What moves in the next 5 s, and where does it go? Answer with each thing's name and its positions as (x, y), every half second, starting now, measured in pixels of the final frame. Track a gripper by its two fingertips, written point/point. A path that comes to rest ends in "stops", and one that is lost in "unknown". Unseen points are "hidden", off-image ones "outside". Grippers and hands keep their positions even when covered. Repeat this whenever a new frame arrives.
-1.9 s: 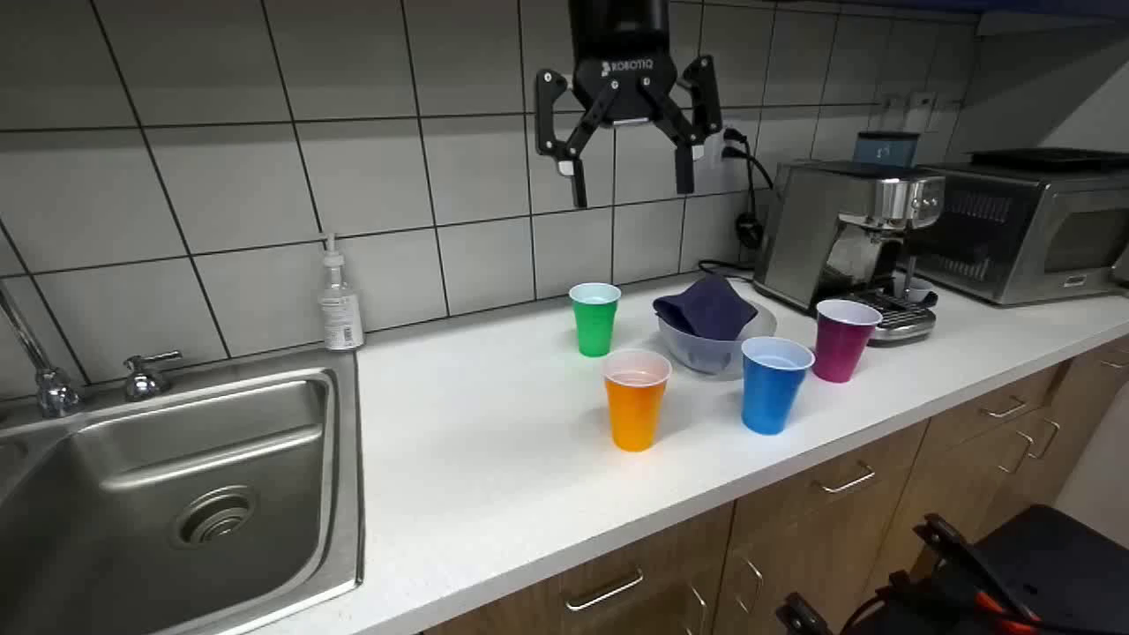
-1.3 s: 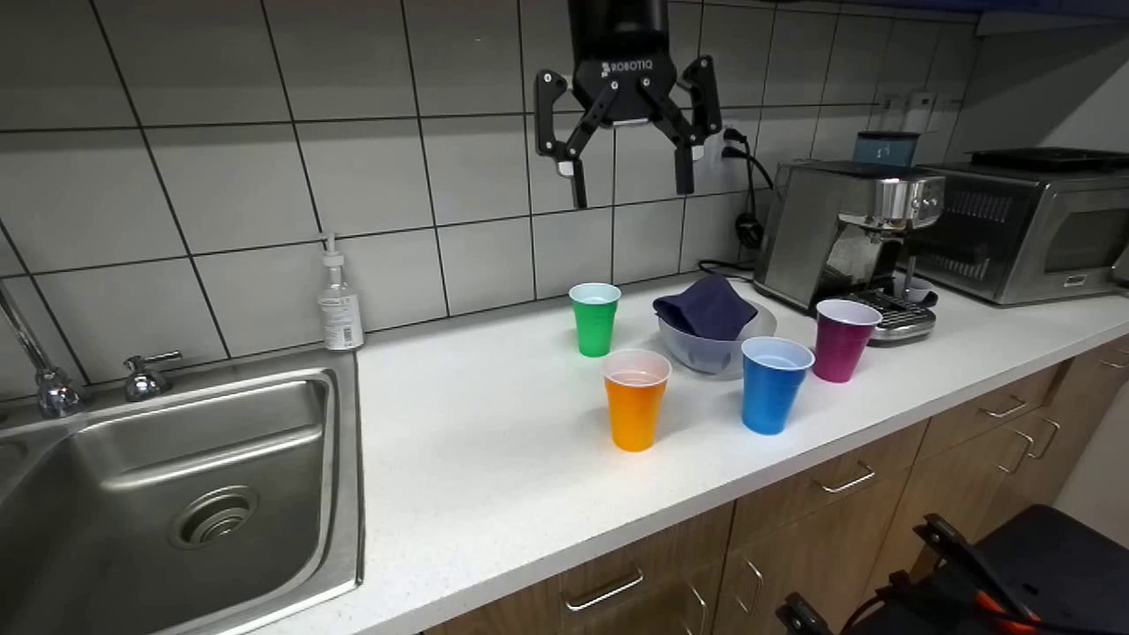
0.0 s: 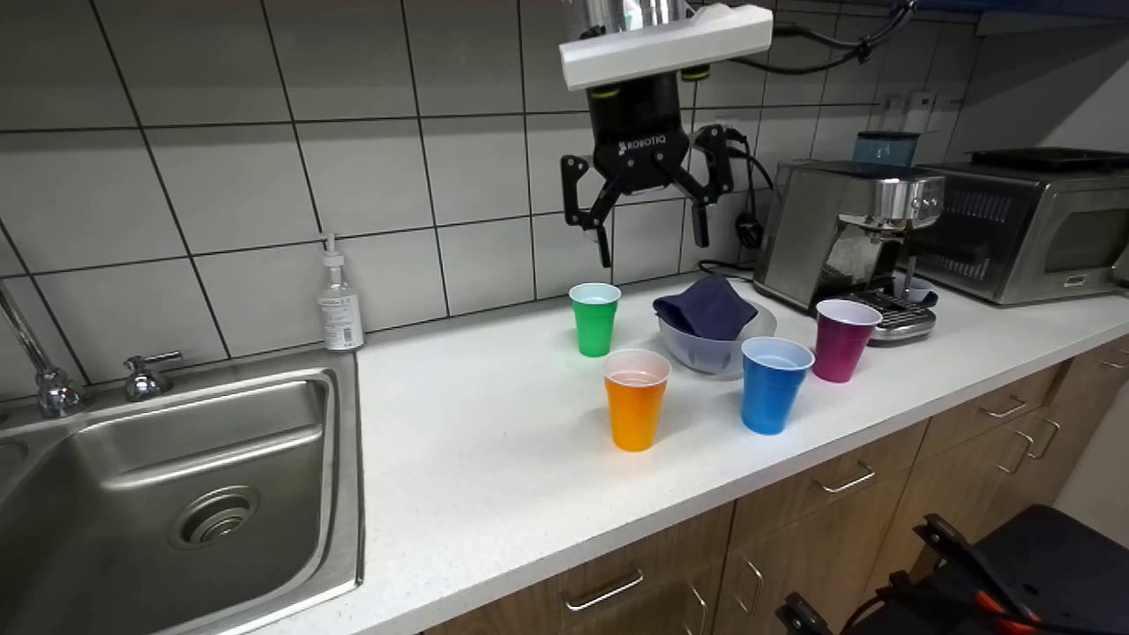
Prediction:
gripper: (698, 244)/(612, 264) (684, 267)/(604, 282) (660, 282)/(586, 293) (649, 296)/(582, 306) (639, 294)/(578, 303) (624, 296)/(568, 305) (609, 292)/(557, 300) (596, 293)/(546, 299) (591, 293)/(543, 297) (585, 299)/(538, 303) (576, 307)/(543, 309)

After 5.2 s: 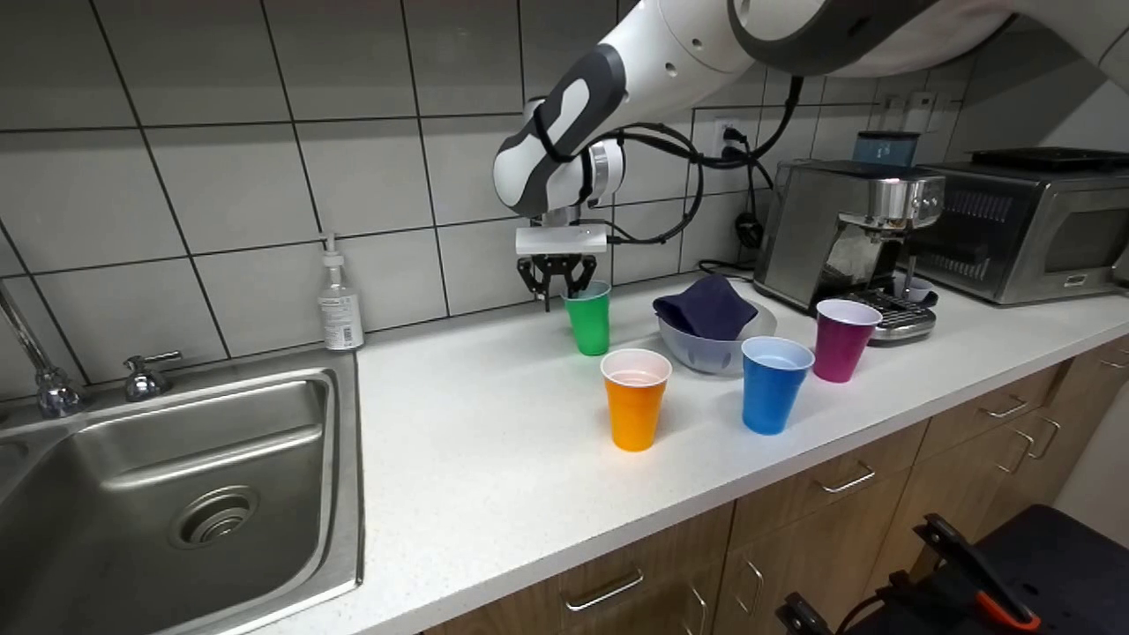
green plastic cup: (589, 317) (579, 315) (569, 314) (553, 316) (535, 318) (518, 323) (502, 330) (486, 336) (497, 338) (514, 334) (544, 324)
gripper: (570, 309)/(548, 311) (562, 305)/(559, 305) (553, 303)/(550, 303) (530, 296)/(527, 297) (512, 302)/(509, 302) (489, 309)/(485, 310) (468, 316)/(464, 316) (455, 323)/(452, 324) (465, 326)/(461, 327) (484, 321)/(480, 322) (514, 310)/(510, 312)

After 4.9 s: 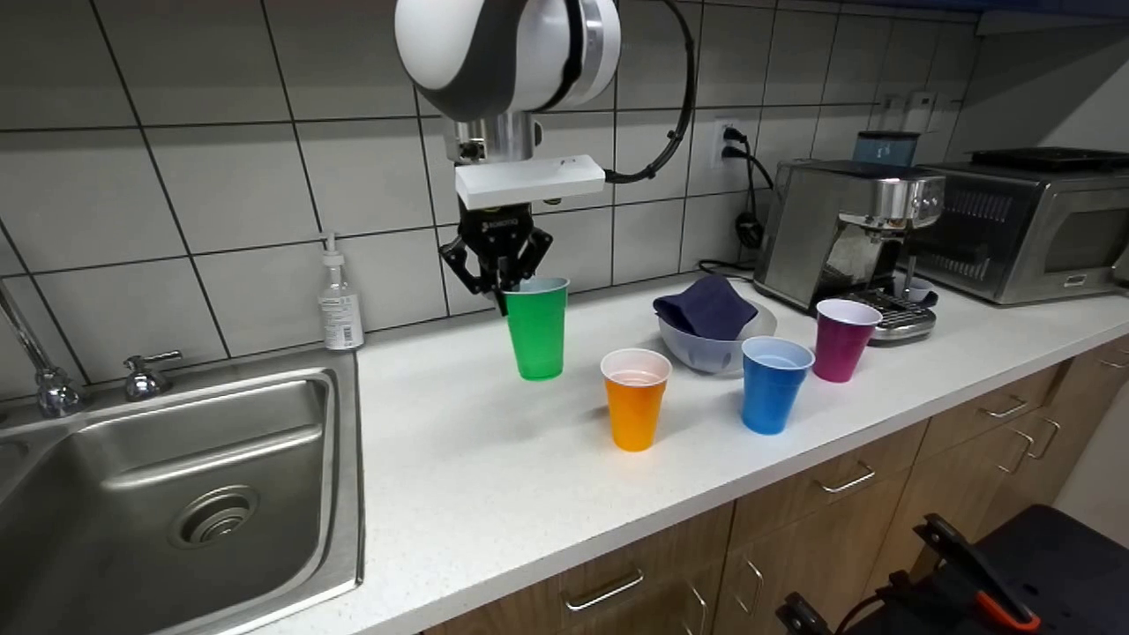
green plastic cup: (536, 326) (564, 317) (584, 309) (603, 300) (623, 291) (635, 298) (640, 310) (640, 322) (642, 340) (642, 347) (638, 386)
gripper: (505, 313)/(502, 314) (535, 301)/(532, 302) (553, 291)/(549, 292) (572, 285)/(568, 286) (594, 274)/(590, 275) (604, 282)/(600, 283) (610, 296)/(606, 297) (609, 306)/(605, 307) (611, 327)/(608, 328) (613, 337)/(609, 338) (624, 333)/(597, 342)

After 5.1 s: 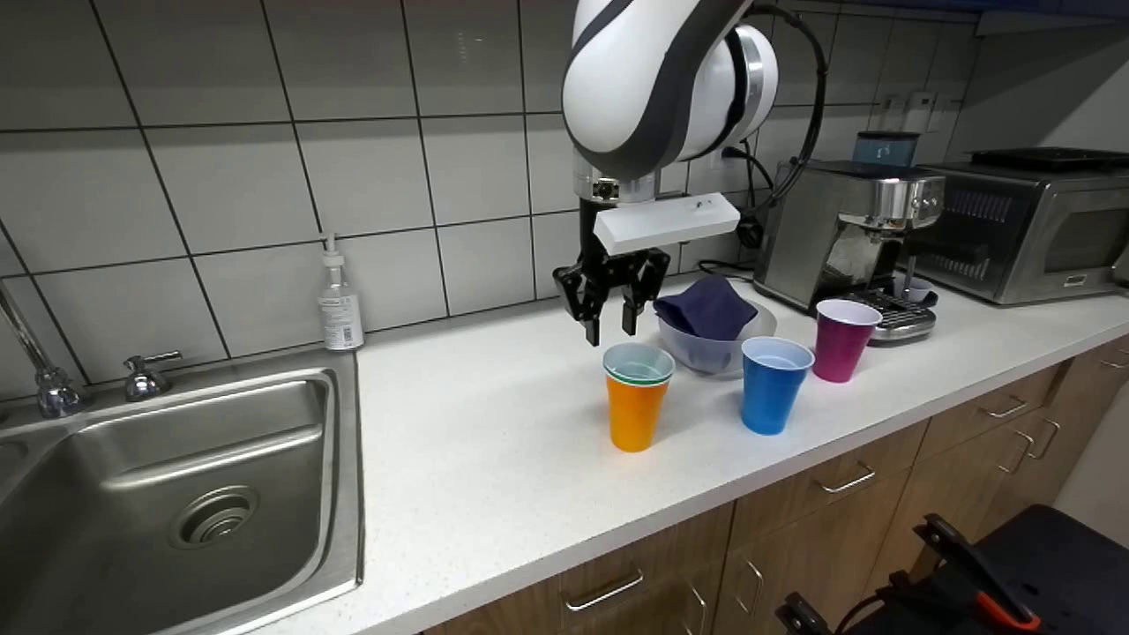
gripper: (626, 332)/(595, 342) (641, 316)/(582, 335) (658, 310)/(599, 325) (687, 310)/(628, 324) (724, 323)/(665, 335) (763, 335)/(702, 347) (786, 345)/(724, 355) (792, 357)/(729, 367) (782, 365)/(734, 373) (760, 369)/(749, 371) (749, 363)/(746, 363)

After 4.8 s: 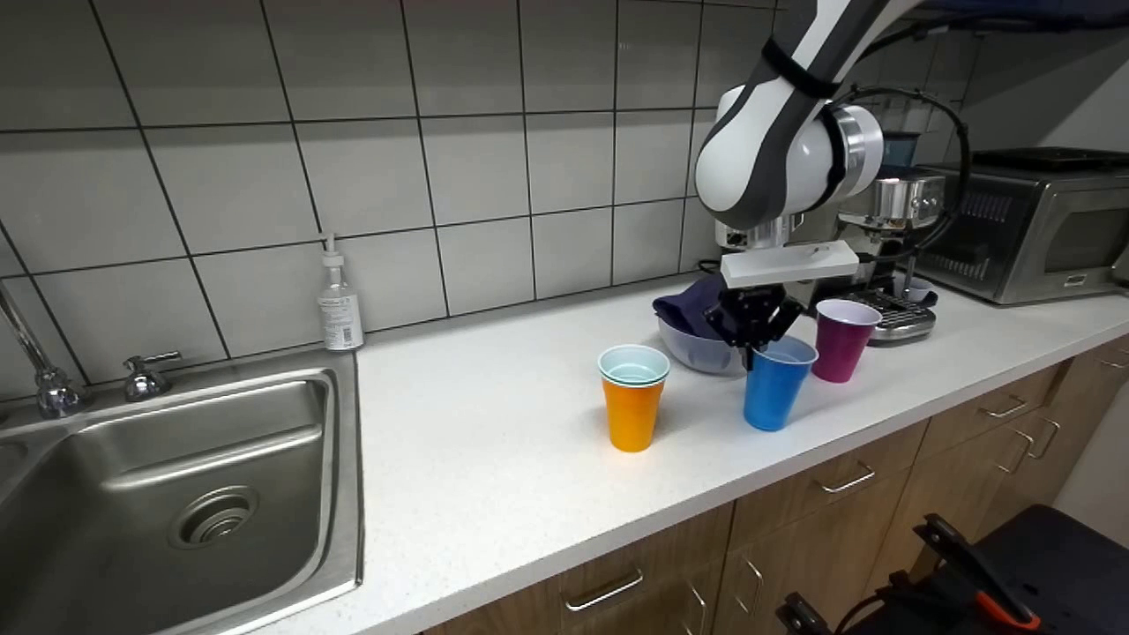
blue plastic cup: (776, 379) (760, 354) (729, 319) (691, 288) (649, 278) (634, 283) (639, 295) (645, 305) (649, 312) (650, 319) (646, 332)
gripper: (753, 368)/(750, 368) (738, 343)/(735, 344) (710, 305)/(707, 305) (669, 273)/(666, 273) (628, 259)/(625, 259) (610, 263)/(607, 263) (617, 276)/(614, 277) (624, 289)/(621, 289) (627, 296)/(625, 296) (628, 304)/(626, 305) (624, 320)/(622, 320)

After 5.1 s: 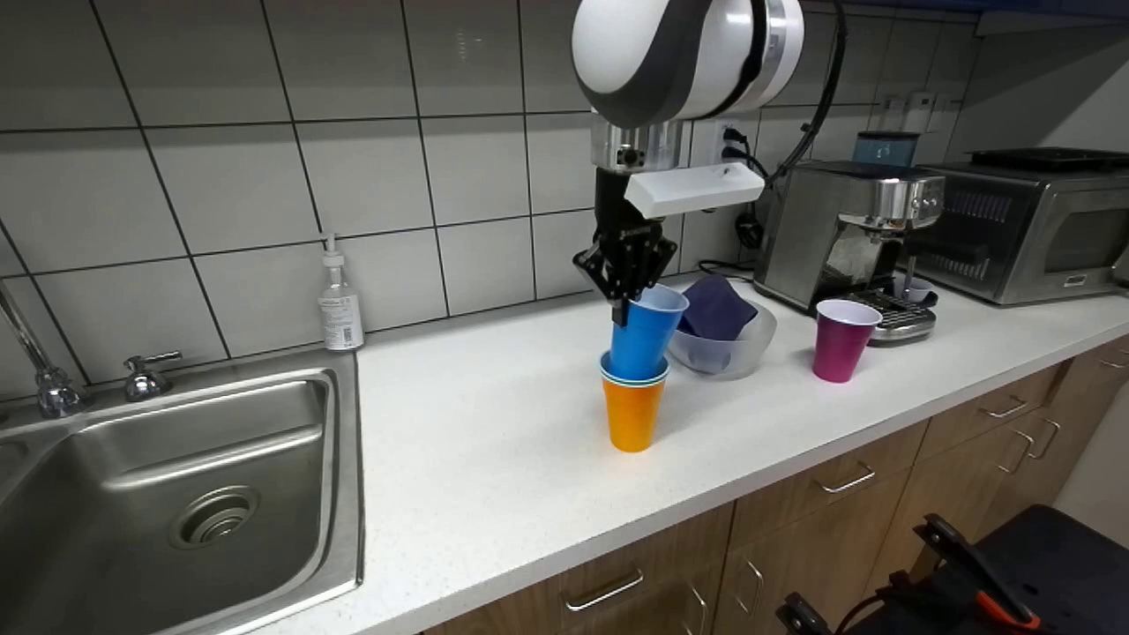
blue plastic cup: (646, 333) (646, 340) (632, 386) stops
gripper: (624, 322)/(621, 323) (623, 328)/(621, 329) (632, 322)/(610, 332) (648, 303)/(596, 323) (679, 296)/(624, 312) (722, 290)/(666, 305) (778, 297)/(719, 310) (822, 308)/(762, 318) (844, 307)/(784, 317) (851, 310)/(793, 317) (846, 323)/(792, 325)

